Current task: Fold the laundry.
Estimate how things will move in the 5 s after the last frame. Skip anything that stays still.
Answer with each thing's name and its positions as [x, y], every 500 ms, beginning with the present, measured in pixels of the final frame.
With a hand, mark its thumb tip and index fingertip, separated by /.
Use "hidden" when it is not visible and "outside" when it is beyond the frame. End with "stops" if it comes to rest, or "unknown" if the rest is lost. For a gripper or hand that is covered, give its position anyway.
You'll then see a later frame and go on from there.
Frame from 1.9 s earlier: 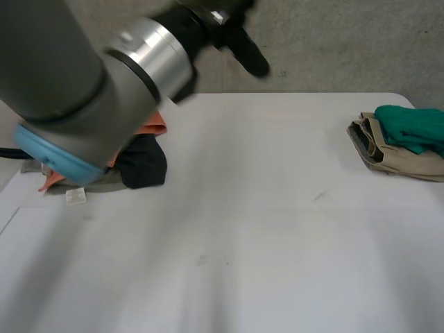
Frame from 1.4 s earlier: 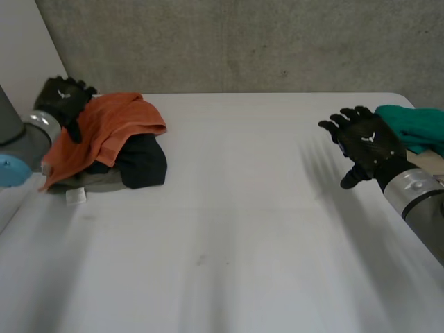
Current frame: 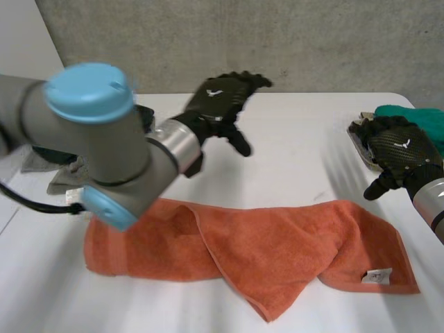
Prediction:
orange towel: [248, 247] [248, 247] [248, 244] [251, 243] [257, 238] [262, 235] [264, 218] [266, 188] [267, 171] [267, 173] [267, 176]
dark navy shorts: [103, 141] [103, 141] [103, 141] [83, 125] [83, 129] [86, 133] stops
left robot hand: [247, 153]/[269, 84] [119, 240]/[141, 182] [130, 167]/[149, 119] [94, 145]/[100, 117] [109, 165]/[122, 123] [133, 218]/[148, 176] [144, 222]/[155, 192] [151, 187]/[160, 161] [156, 163]/[164, 138] [157, 153]/[165, 129] [158, 144]/[167, 119]
right robot hand: [368, 196]/[351, 128] [314, 281]/[273, 219] [320, 249]/[298, 219] [322, 246]/[302, 216] [328, 225]/[310, 198] [333, 215]/[315, 189] [333, 203]/[317, 178] [332, 179]/[321, 159] [329, 173]/[320, 155] [321, 195]/[313, 176] [314, 216]/[307, 197]

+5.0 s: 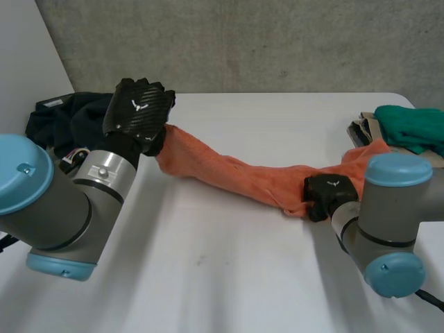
orange towel: [267, 176] [256, 119] [248, 119] [209, 119] [219, 105] [228, 92] [256, 120] [264, 78] [249, 110] [235, 166] [230, 169]
left robot hand: [158, 144]/[167, 119] [98, 58]/[104, 36] [125, 61]/[132, 39] [117, 77]/[123, 56] [72, 51]/[79, 33] [28, 25]/[35, 9] [79, 63]/[88, 45] [113, 59]/[120, 39] [116, 127]/[125, 104] [121, 196]/[135, 161] [112, 213]/[129, 174]
right robot hand: [314, 216]/[307, 197] [435, 90]/[427, 71] [407, 63]/[397, 39] [381, 89]/[365, 57] [404, 65]/[391, 39] [427, 41]/[417, 20] [412, 74]/[400, 52] [392, 65]/[384, 41] [368, 136]/[357, 111] [353, 205]/[336, 178] [353, 210]/[335, 181]

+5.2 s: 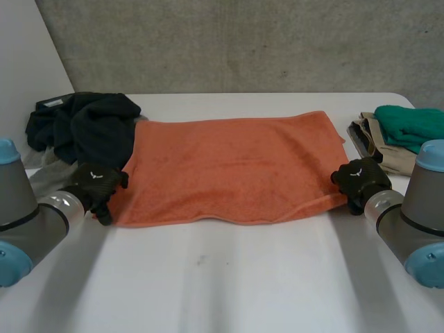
orange towel: [230, 169] [230, 169] [242, 159] [253, 148] [250, 114] [248, 129] [249, 191] [251, 211] [252, 103] [240, 132] [246, 222]
left robot hand: [107, 222]/[125, 185] [108, 219]/[122, 191] [106, 171]/[118, 146] [105, 122]/[114, 101] [101, 114]/[108, 96] [104, 142]/[110, 127] [77, 237]/[99, 209] [82, 231]/[103, 205] [77, 102]/[86, 82] [90, 141]/[98, 126] [47, 290]/[78, 250]
right robot hand: [354, 211]/[335, 182] [354, 213]/[335, 184] [374, 170]/[357, 144] [394, 128]/[380, 105] [384, 116]/[373, 92] [379, 158]/[371, 136] [416, 230]/[398, 209] [417, 213]/[395, 191] [422, 90]/[414, 70] [388, 128]/[379, 104] [440, 245]/[413, 223]

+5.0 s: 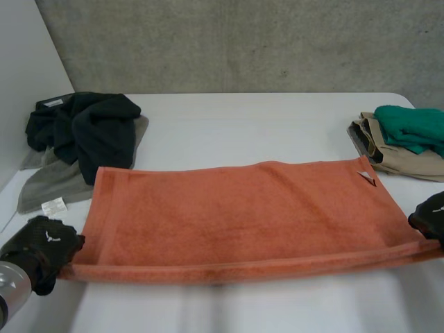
orange towel: [246, 222] [237, 194] [239, 192] [240, 191] [284, 198] [286, 197] [263, 201] [254, 204] [244, 203] [241, 210] [239, 208]
left robot hand: [47, 290]/[78, 250] [90, 185]/[99, 166] [108, 173]/[117, 130] [121, 181]/[133, 124] [124, 187]/[138, 126] [122, 183]/[131, 115] [148, 183]/[163, 114] [163, 180]/[186, 112] [161, 172]/[181, 102] [212, 192]/[229, 128] [220, 224]/[236, 168]
right robot hand: [440, 245]/[413, 223] [372, 164]/[359, 142] [391, 183]/[378, 140] [394, 204]/[379, 165] outside [243, 175]/[222, 151] [270, 199]/[247, 154] [270, 210]/[245, 163] [244, 205]/[217, 166] [272, 209]/[251, 150] [281, 220]/[267, 165]

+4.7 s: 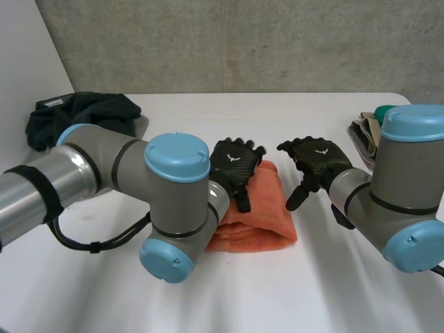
orange towel: [241, 210] [237, 207] [265, 165] [292, 122] [319, 80] [355, 93] [390, 107] [418, 118] stops
dark navy shorts: [86, 133] [86, 133] [86, 133] [86, 133] [86, 133] [86, 133] [86, 133] [86, 133] [86, 133] [92, 130] [192, 185]
left robot hand: [245, 210]/[262, 151] [204, 234]/[219, 180] [218, 203]/[243, 141] [231, 173]/[267, 102] [245, 142]/[291, 63] [253, 151]/[302, 72] [262, 161]/[312, 81] [239, 163]/[287, 88] [91, 137]/[117, 86] [94, 122]/[106, 92] [214, 177]/[239, 136]
right robot hand: [291, 206]/[280, 147] [274, 230]/[258, 177] [292, 180]/[279, 135] [310, 130]/[299, 92] [328, 80]/[320, 50] outside outside outside [345, 178]/[323, 113] [346, 198]/[324, 136] [362, 194]/[345, 131]

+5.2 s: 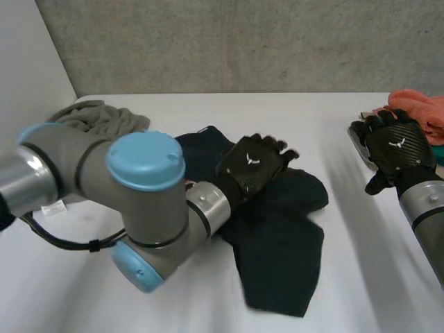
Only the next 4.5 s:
dark navy shorts: [237, 211] [237, 211] [243, 188] [245, 197] [246, 205] [246, 208] [238, 183] [221, 27] [214, 154] [217, 170]
left robot hand: [264, 203]/[296, 155] [233, 259]/[262, 183] [252, 187]/[266, 145] [191, 163]/[201, 138] [167, 187]/[180, 155] [162, 216]/[177, 173] [173, 161]/[180, 141] [137, 33]/[144, 11] [153, 200]/[168, 170] [150, 221]/[166, 188]
right robot hand: [370, 190]/[354, 126] [338, 203]/[307, 148] [334, 153]/[314, 123] [305, 155]/[286, 132] [298, 169]/[278, 146] [302, 180]/[282, 155] [285, 152]/[275, 131] [322, 25]/[313, 8] [297, 179]/[280, 153] [301, 209]/[280, 181]

